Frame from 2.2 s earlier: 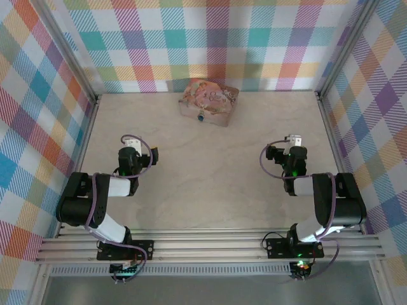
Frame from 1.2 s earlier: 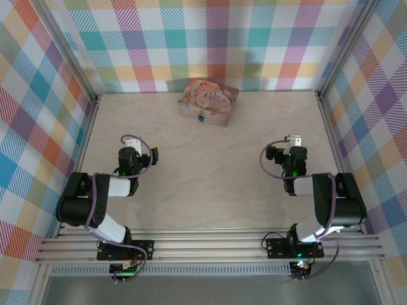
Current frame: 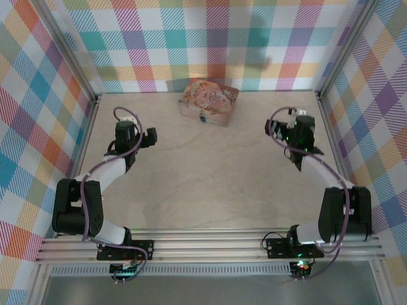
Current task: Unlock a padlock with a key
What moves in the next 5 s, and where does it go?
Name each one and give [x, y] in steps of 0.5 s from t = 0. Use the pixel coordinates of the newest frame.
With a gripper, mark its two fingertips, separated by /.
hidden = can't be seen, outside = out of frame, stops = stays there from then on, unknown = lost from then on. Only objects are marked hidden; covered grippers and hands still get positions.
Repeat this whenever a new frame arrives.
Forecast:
pink illustrated tin box: [209, 102] [209, 102] [211, 106] [220, 119] [230, 131] [232, 132] [230, 136] [232, 138] [237, 139] [243, 139] [243, 141]
small blue padlock: [203, 118] [202, 117] [203, 121] [211, 135] [219, 148] [220, 148] [223, 154] [230, 157] [237, 158] [242, 158] [242, 160]
robot's left gripper: [129, 132]/[150, 131] [147, 132]/[163, 128] [153, 139]/[167, 136] [154, 143]/[168, 139] [174, 129]/[187, 126] [199, 124]/[211, 123] [198, 135]/[209, 135] [203, 153]/[214, 151] [211, 146]/[222, 145] [216, 146]/[228, 144] [207, 148]/[224, 147]
robot's right gripper: [272, 120]/[294, 123] [224, 107]/[235, 108] [211, 108]/[221, 107] [220, 128]/[230, 126] [232, 140]/[246, 141] [259, 144]/[272, 152] [256, 144]/[269, 153] [253, 145]/[264, 154] [255, 143]/[267, 152] [258, 146]/[272, 154] [259, 139]/[275, 147]

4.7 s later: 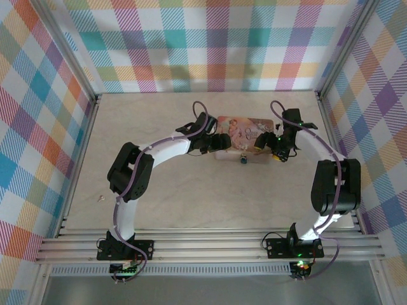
small silver keys on ring: [101, 199] hidden hidden hidden hidden hidden hidden hidden [184, 147] [185, 149] [187, 149]
robot's left gripper: [215, 147]/[230, 145] [191, 149]/[210, 149] [127, 183]/[143, 173] [104, 198]/[112, 187] [99, 200]/[106, 190] [99, 198]/[104, 191] [103, 192]/[103, 191] [137, 175]/[137, 175] [177, 145]/[177, 145] [185, 150]/[185, 150] [184, 148]/[184, 148]
robot's right gripper: [258, 146]/[273, 154] [255, 139]/[270, 146] [230, 134]/[246, 138] [212, 137]/[229, 139] [205, 138]/[221, 139] [203, 139]/[219, 140] [205, 143]/[221, 144] [218, 151]/[232, 156] [222, 156]/[230, 156] [192, 154]/[199, 145] [181, 156]/[187, 144]

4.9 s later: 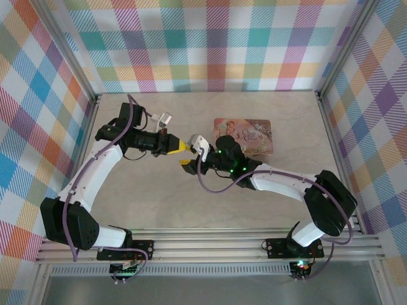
small silver keys on ring: [188, 149] [185, 150] [186, 150] [191, 153] [196, 156] [199, 159] [200, 160] [198, 158] [201, 146] stops
robot's left gripper: [185, 148]/[185, 148] [183, 148]/[183, 148] [184, 148]/[184, 148] [182, 148]/[188, 144] [184, 140]/[188, 142] [192, 152]/[195, 158] [199, 160]/[199, 160] [195, 156]/[195, 156] [199, 144]/[199, 144] stops
robot's right gripper: [181, 158]/[188, 147] [178, 150]/[182, 142] [183, 148]/[184, 148] [193, 154]/[194, 153] [199, 158]/[199, 158] [200, 166]/[200, 165] [200, 167]/[200, 167] [209, 159]/[216, 152] [208, 143]/[214, 143] [205, 141]/[206, 142] [204, 142]/[205, 142]

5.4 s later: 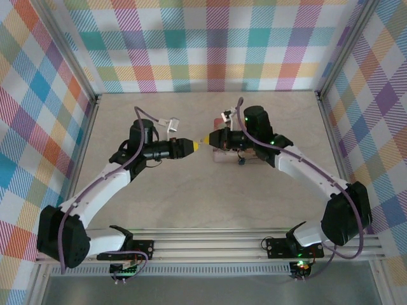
small silver keys on ring: [202, 142] hidden hidden hidden hidden [210, 156] [212, 161] [212, 163] [213, 158] [218, 140] [215, 138]
robot's left gripper: [193, 145]/[198, 146] [203, 151]/[209, 161] [216, 147]/[220, 159] [220, 148]/[221, 151] [219, 152]/[219, 152] [210, 151]/[210, 151] [212, 160]/[212, 160] [212, 161]/[212, 161] [210, 153]/[210, 160] [196, 137]/[201, 140] [211, 139]/[213, 140]
robot's right gripper: [206, 138]/[206, 138] [222, 148]/[222, 148] [223, 147]/[223, 147] [223, 149]/[223, 149] [219, 146]/[228, 150] [225, 139]/[229, 137] [215, 148]/[217, 144] [210, 153]/[211, 151] [211, 148]/[211, 148] [219, 133]/[219, 132] [215, 128]/[216, 128]

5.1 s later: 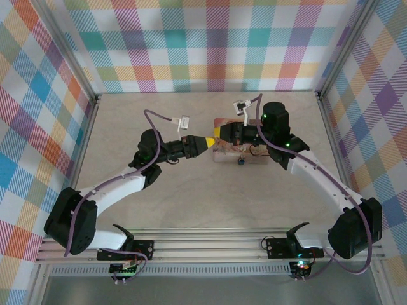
pink illustrated tin box: [242, 141] [242, 141] [242, 141] [242, 141] [242, 141] [240, 139] [229, 134] [217, 135] stops
small blue padlock: [242, 160] [242, 160] [242, 160] [242, 160] [242, 160] [241, 159] [229, 153] [213, 153] [210, 154] hidden hidden
small silver keys on ring: [215, 138] [216, 140] [217, 141] [216, 144] [215, 147] [210, 157] [205, 164] [202, 166] [196, 170] [190, 176] [187, 179]
robot's left gripper: [212, 139]/[214, 141] [215, 139]/[216, 139] [216, 139]/[217, 140] [216, 140]/[216, 140] [214, 148]/[214, 148] [208, 158]/[209, 158] [204, 164]/[204, 164] [201, 166]/[201, 166] [195, 171]/[195, 171] [188, 175]/[188, 175] [184, 179]/[184, 179]
robot's right gripper: [215, 129]/[215, 129] [215, 130]/[215, 130] [216, 130]/[216, 130] [217, 130]/[217, 130] [241, 127]/[256, 130] [269, 147]/[286, 153] [254, 138]/[264, 140] [235, 143]/[246, 143] [237, 139]/[249, 140] [208, 162]/[221, 161] [203, 152]/[214, 153]

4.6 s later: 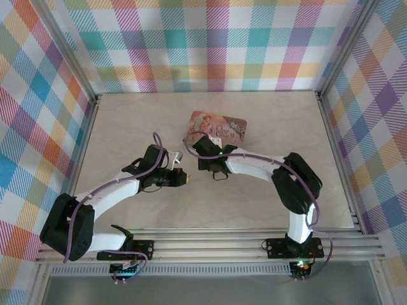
pink illustrated tin box: [215, 137] [215, 136] [217, 131] [217, 130] [215, 137] [214, 141] [212, 143] stops
small silver keys on ring: [189, 177] [186, 180] [187, 181] [188, 180] [189, 181] [197, 178] [203, 174] [205, 168] [207, 164] stops
robot's left gripper: [187, 178]/[187, 178] [184, 179]/[184, 179] [184, 181]/[184, 181] [186, 179]/[186, 179] [186, 182]/[186, 182] [195, 178]/[195, 178] [201, 175]/[201, 175] [204, 170]/[204, 170] [205, 167]/[205, 167] stops
robot's right gripper: [205, 160]/[218, 159] [203, 152]/[215, 153] [210, 148]/[217, 149] [213, 145]/[217, 145] [214, 158]/[217, 158] [214, 160]/[217, 160] [210, 158]/[213, 158] stops

